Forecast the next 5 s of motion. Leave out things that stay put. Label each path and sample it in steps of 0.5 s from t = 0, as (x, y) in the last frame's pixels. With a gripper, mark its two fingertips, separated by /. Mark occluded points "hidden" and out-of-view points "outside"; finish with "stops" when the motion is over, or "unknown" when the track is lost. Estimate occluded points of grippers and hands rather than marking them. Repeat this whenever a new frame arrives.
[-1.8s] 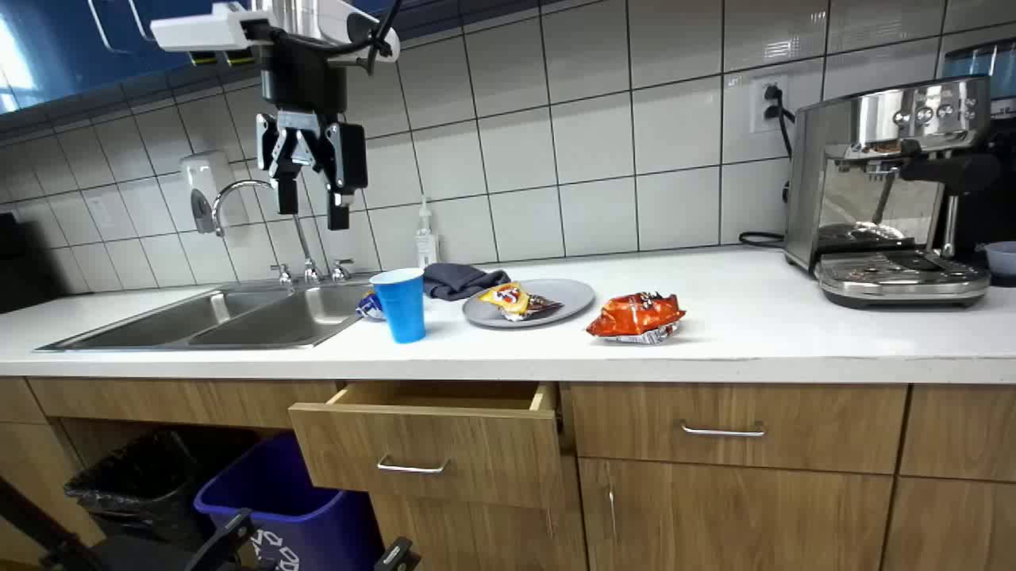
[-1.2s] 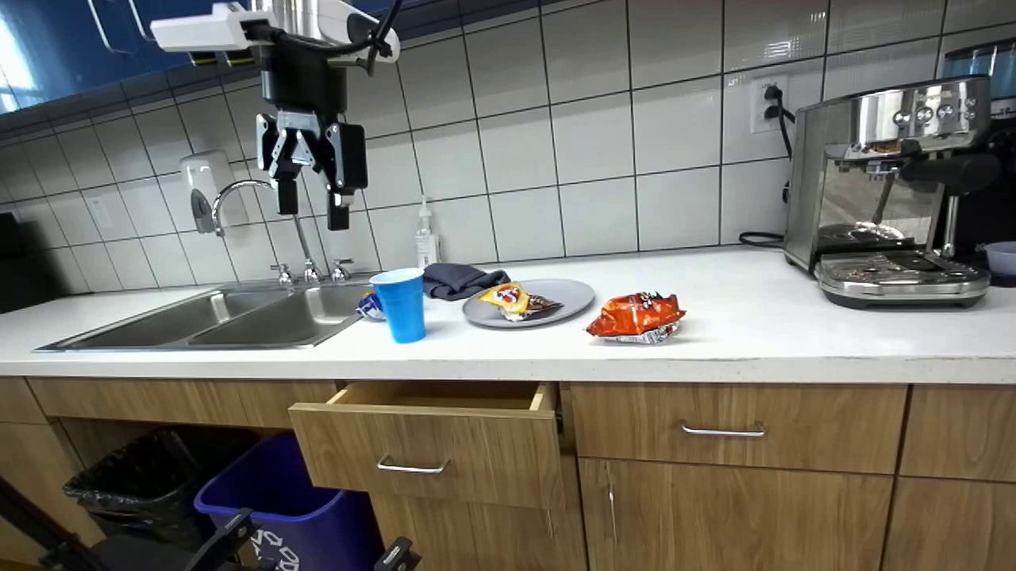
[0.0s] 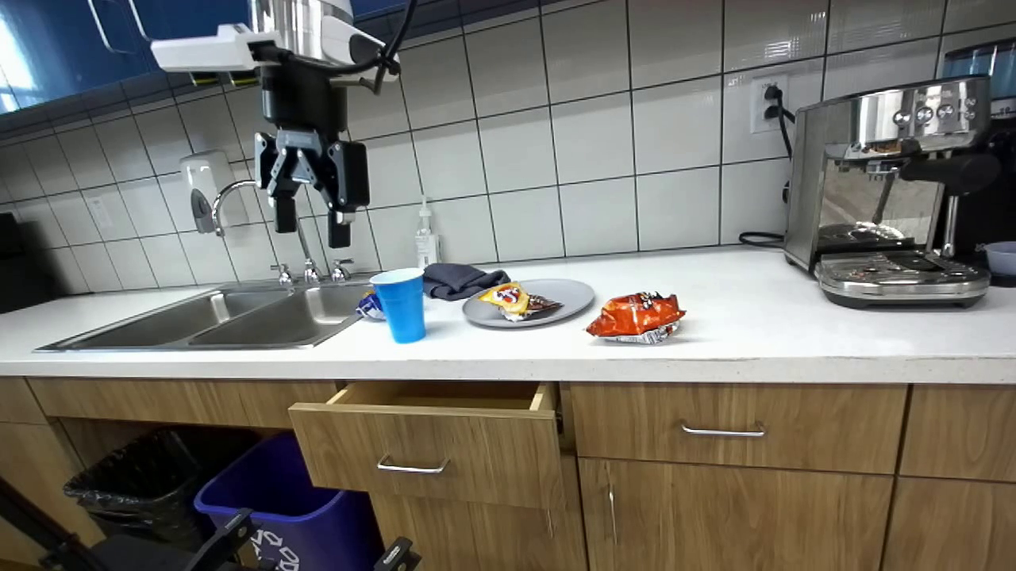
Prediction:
gripper: (343, 246)/(289, 233) (369, 287)/(307, 282) (401, 322)/(339, 321) (435, 349)/(376, 352) (452, 366)/(394, 373) (452, 368)/(394, 375) (452, 368)/(394, 376) (451, 380)/(394, 387) (452, 388)/(398, 395) (449, 395)/(397, 398) (449, 405)/(398, 407)

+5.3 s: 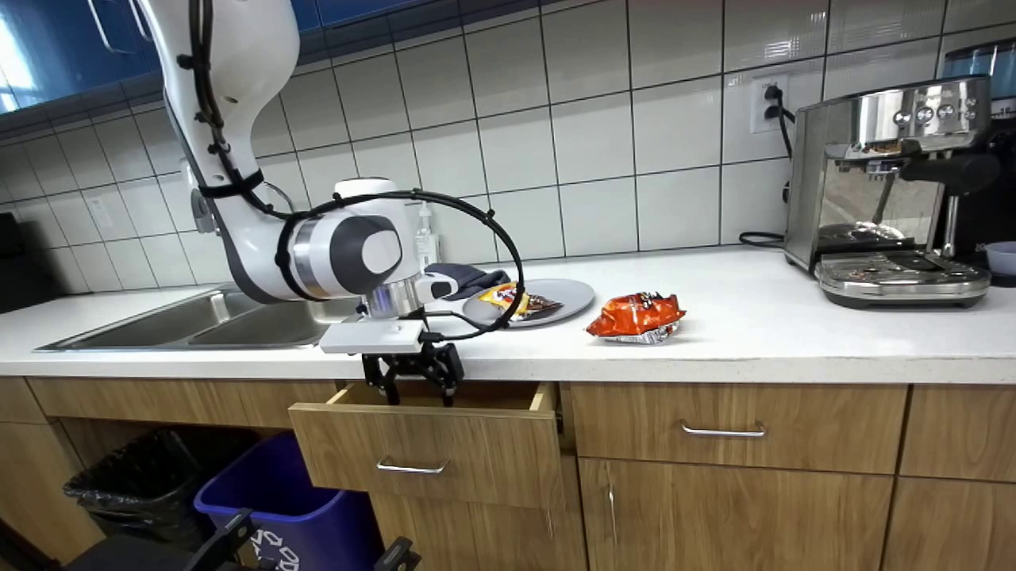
wooden drawer with metal handle: (430, 443) (430, 443) (427, 447) (419, 458) (408, 471) (403, 478) stops
gripper: (447, 407)/(396, 408) (441, 410)/(390, 411) (435, 418)/(384, 417) (424, 433)/(373, 429) (408, 453)/(354, 449) (398, 467)/(343, 461) (388, 461)/(334, 454) (384, 427)/(331, 420) (413, 388)/(362, 381) (452, 355)/(404, 347) (501, 326)/(458, 316)

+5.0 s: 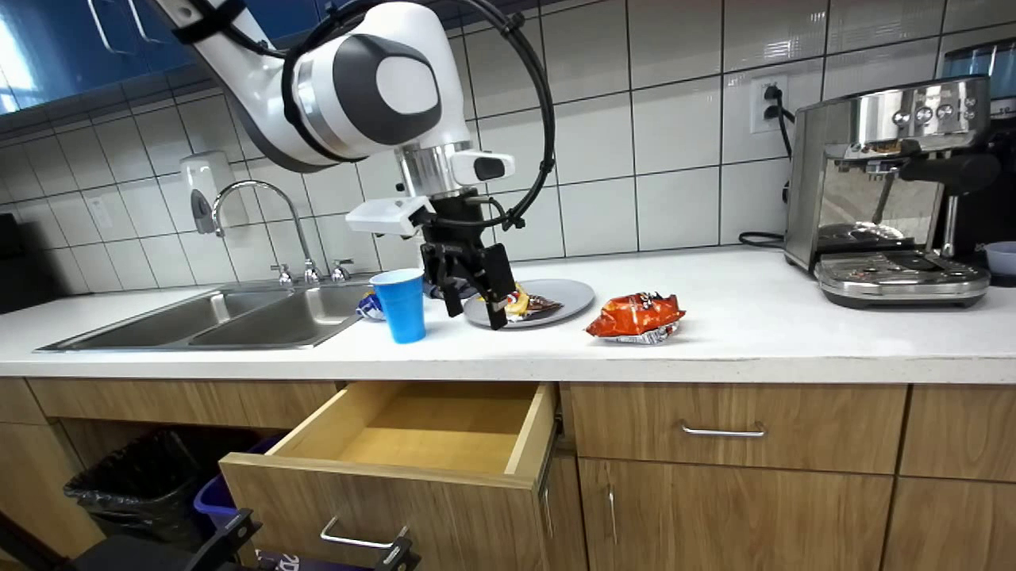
gripper: (501, 326)/(458, 316) (521, 314)/(480, 304) (521, 315)/(480, 305) (548, 293)/(508, 282) (603, 279)/(568, 263) (634, 288)/(605, 270) (649, 296)/(622, 277) (651, 299)/(625, 281) (655, 302)/(629, 286) (656, 307)/(637, 295) (652, 305)/(647, 303)

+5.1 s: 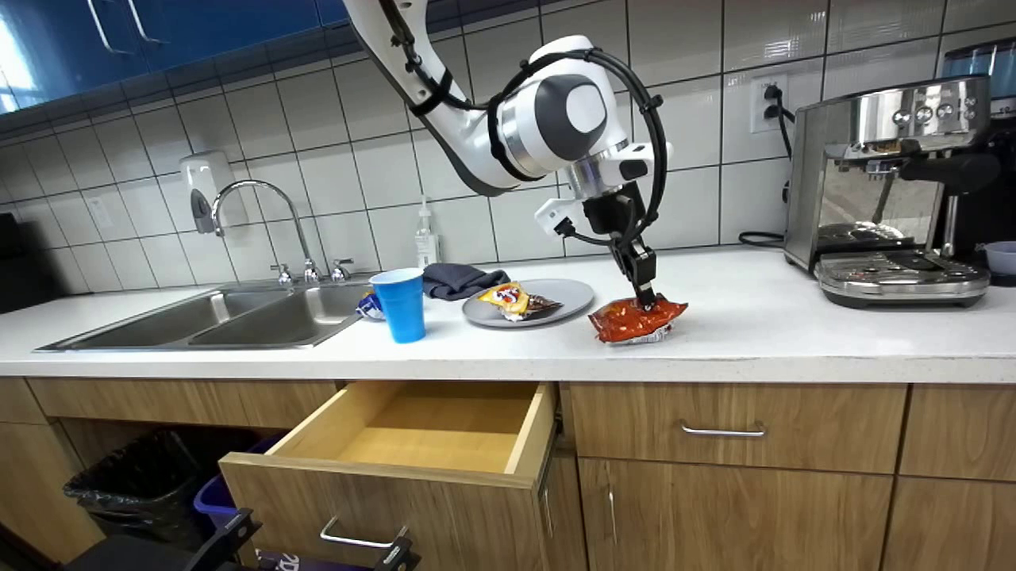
orange chip bag: (637, 319) (637, 318) (634, 305) (610, 298) (571, 303) (524, 319) (490, 343) (477, 368) (468, 391) (472, 408) (477, 424)
gripper: (651, 305)/(649, 303) (650, 304)/(650, 303) (643, 284)/(643, 283) (617, 277)/(617, 277) (580, 278)/(580, 278) (530, 296)/(529, 296) (490, 322)/(490, 321) (475, 347)/(474, 347) (474, 364)/(474, 364) (473, 383)/(473, 383) (480, 398)/(480, 398)

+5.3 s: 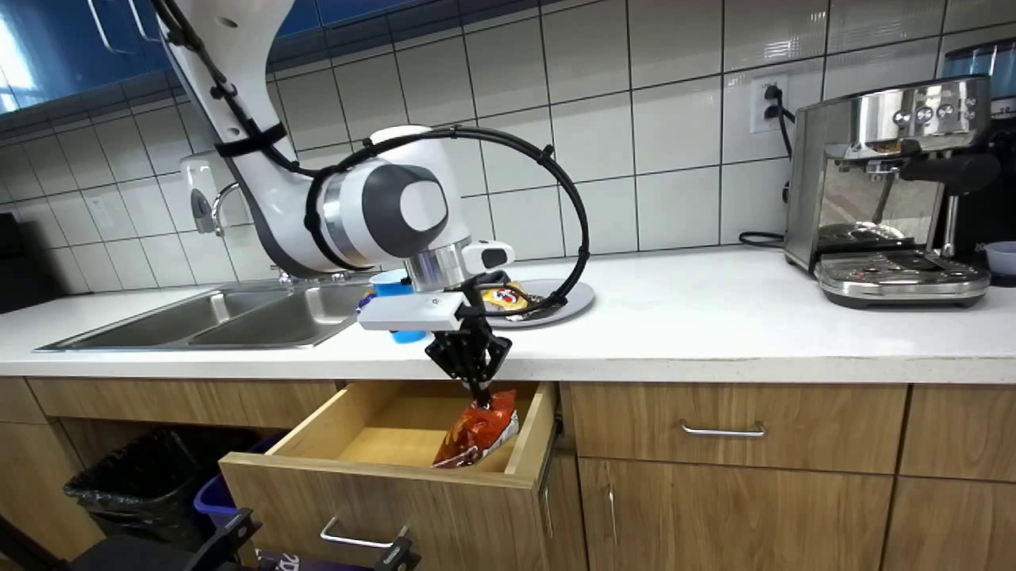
orange chip bag: (479, 433) (482, 441) (484, 448) stops
gripper: (483, 403)/(482, 403) (488, 411)/(488, 411) (499, 414)/(487, 414) (513, 397)/(471, 397) (513, 355)/(461, 357) (514, 328)/(463, 330) (513, 330)/(462, 332) (513, 330)/(462, 332) (522, 309)/(472, 313) (537, 296)/(490, 302) (543, 288)/(498, 292)

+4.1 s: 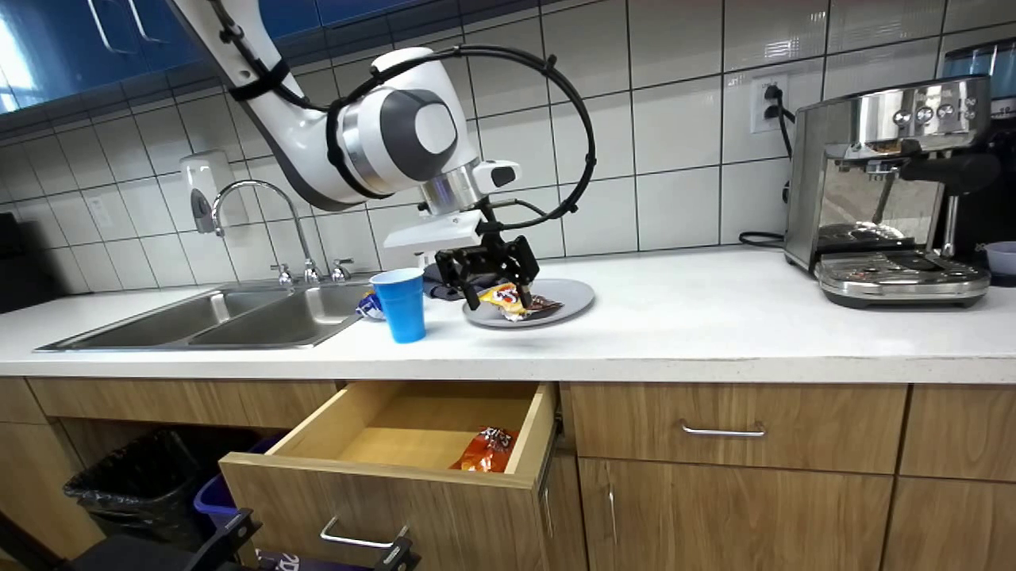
gripper: (527, 305)/(477, 310) (539, 293)/(492, 299) (544, 288)/(500, 290) (541, 288)/(504, 284) (539, 293)/(509, 283) (527, 297)/(504, 282) (524, 296)/(505, 280) (527, 301)/(510, 284) (531, 310)/(514, 292) (529, 308)/(519, 298) (526, 302)/(525, 301)

